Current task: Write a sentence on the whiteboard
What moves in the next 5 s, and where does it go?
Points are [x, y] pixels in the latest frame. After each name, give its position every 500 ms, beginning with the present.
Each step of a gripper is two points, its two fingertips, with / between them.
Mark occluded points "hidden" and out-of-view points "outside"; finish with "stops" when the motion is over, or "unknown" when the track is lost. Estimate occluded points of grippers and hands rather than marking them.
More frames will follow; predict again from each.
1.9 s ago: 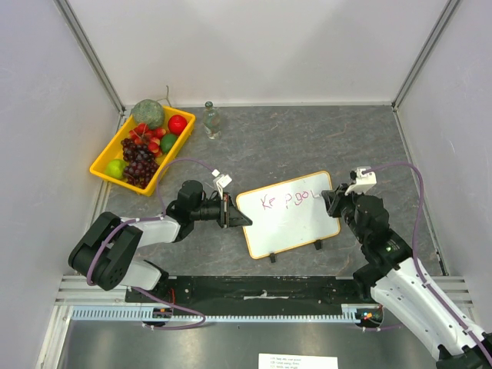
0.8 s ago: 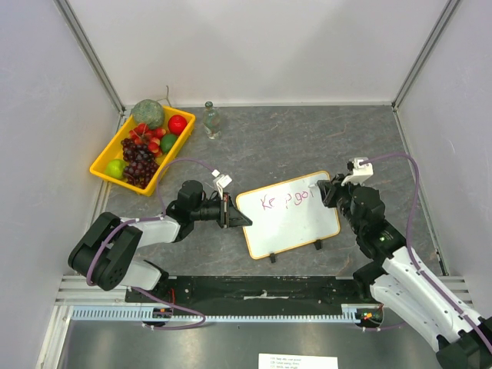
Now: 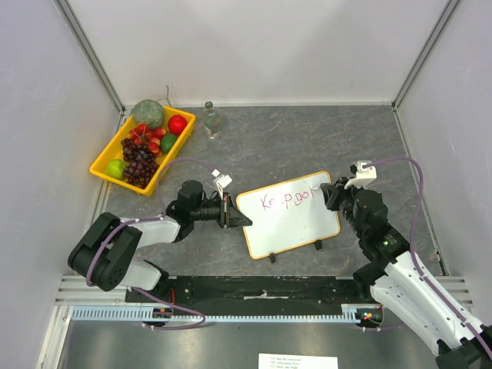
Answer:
white marker pen: [324, 187] [325, 188] [326, 192] [325, 189] [326, 186] [329, 189] [333, 188] [335, 184] [333, 183] [333, 184] [331, 188]
robot's right gripper: [324, 184]/[326, 184] [325, 184]/[327, 184] [327, 190]/[329, 190] [325, 185]/[327, 185] [326, 182]/[329, 182] [329, 186]/[332, 186] [331, 187]/[334, 187] [335, 180]/[338, 180] [333, 179]/[336, 179] [332, 180]/[334, 180] [331, 185]/[333, 185]

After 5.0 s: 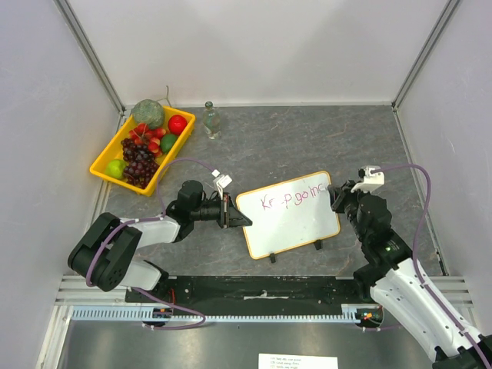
white marker pen: [331, 188] [332, 186] [332, 184] [333, 185] [332, 191] [329, 194] [326, 192] [325, 190] [324, 191] [323, 192] [320, 194]
robot's right gripper: [331, 186]/[333, 186] [333, 186]/[335, 186] [332, 180]/[335, 180] [333, 183]/[335, 183] [334, 190]/[336, 190] [328, 192]/[330, 192] [326, 190]/[328, 190] [324, 187]/[326, 187] [323, 188]/[326, 188] [322, 189]/[324, 188] [318, 191]/[320, 190]

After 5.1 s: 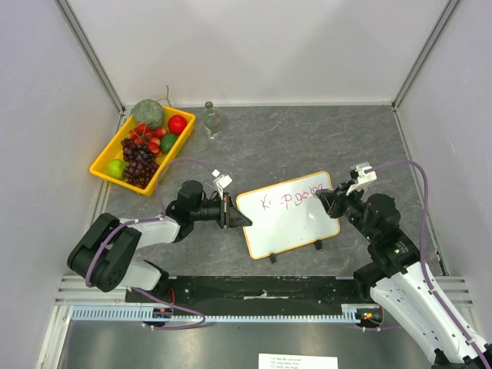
white marker pen: [319, 194] [309, 195] [298, 204] [287, 213] [276, 223] [272, 224] [268, 225] [269, 226] [272, 227] [271, 229] [270, 224]
robot's right gripper: [318, 191]/[320, 190] [307, 192]/[309, 191] [282, 203]/[284, 202] [273, 218]/[275, 217] [275, 219]/[277, 217] [272, 220]/[274, 218] [269, 220]/[271, 219] [268, 223]/[270, 222] [272, 224]/[274, 223] [270, 227]/[272, 226] [270, 223]/[272, 222]

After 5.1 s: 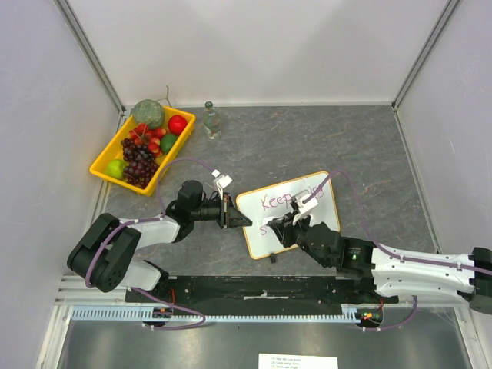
white marker pen: [271, 222] [274, 218] [277, 221] [279, 222] [284, 221] [279, 216] [281, 220] [280, 223] [280, 225] [283, 228] [284, 223]
robot's right gripper: [270, 220]/[272, 219] [275, 213]/[277, 212] [277, 219]/[279, 218] [279, 218]/[281, 217] [284, 217]/[286, 216] [280, 212]/[282, 211] [281, 215]/[283, 214] [280, 219]/[282, 218] [280, 221]/[282, 220] [283, 224]/[284, 223] [285, 218]/[287, 217]

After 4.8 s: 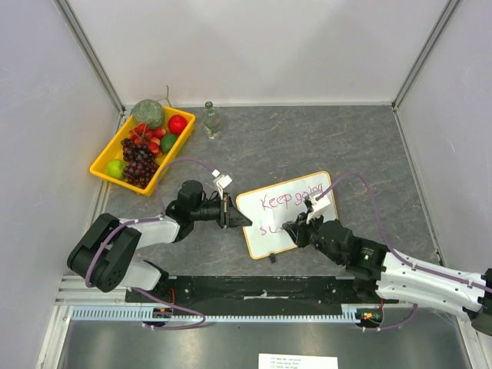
white marker pen: [284, 228] [284, 219] [285, 221] [285, 220] [285, 220] [285, 220] [285, 224] [285, 225] [288, 221] stops
robot's right gripper: [285, 223]/[287, 222] [284, 214]/[286, 213] [286, 217]/[288, 216] [287, 216]/[289, 215] [286, 214]/[288, 213] [285, 216]/[287, 215] [285, 221]/[287, 220] [285, 222]/[286, 221] [290, 216]/[292, 215] stops

